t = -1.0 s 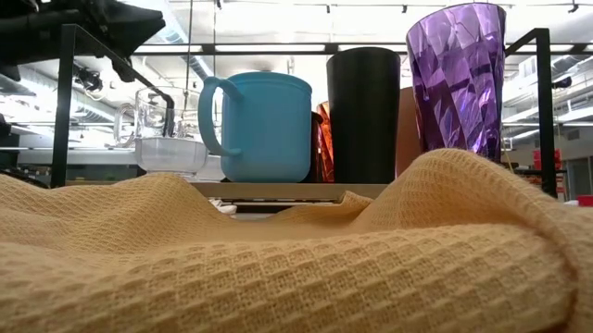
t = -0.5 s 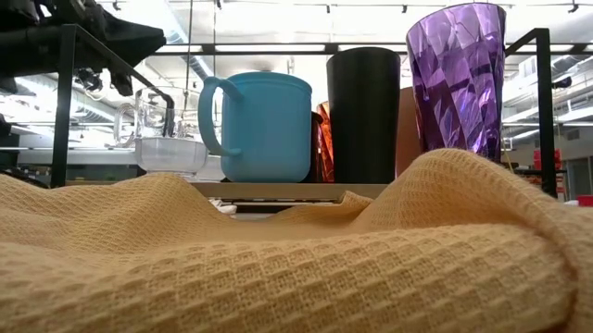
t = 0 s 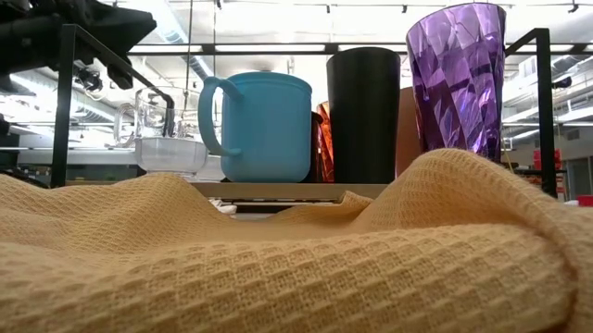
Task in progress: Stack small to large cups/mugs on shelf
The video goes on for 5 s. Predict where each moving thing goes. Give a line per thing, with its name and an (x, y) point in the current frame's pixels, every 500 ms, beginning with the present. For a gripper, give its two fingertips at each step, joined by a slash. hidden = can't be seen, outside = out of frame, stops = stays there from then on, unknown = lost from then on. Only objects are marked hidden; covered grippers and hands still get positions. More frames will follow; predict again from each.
robot's left gripper: (158, 25)/(154, 19) (157, 42)/(154, 38) (154, 59)/(152, 57) stops
robot's right gripper: outside outside outside outside outside outside outside outside outside outside outside/(470, 5)

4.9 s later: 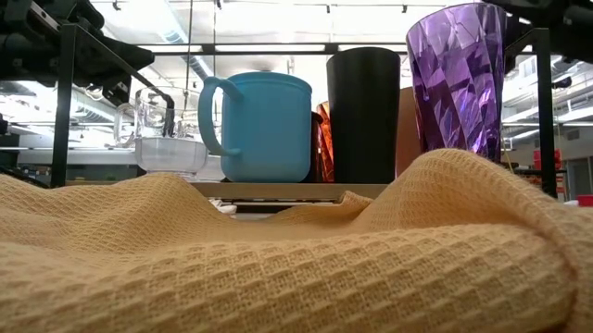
robot's right gripper: outside/(471, 0) (469, 17)/(465, 24) (477, 9)/(475, 11) (468, 50)/(468, 51) (467, 68)/(467, 68) stops

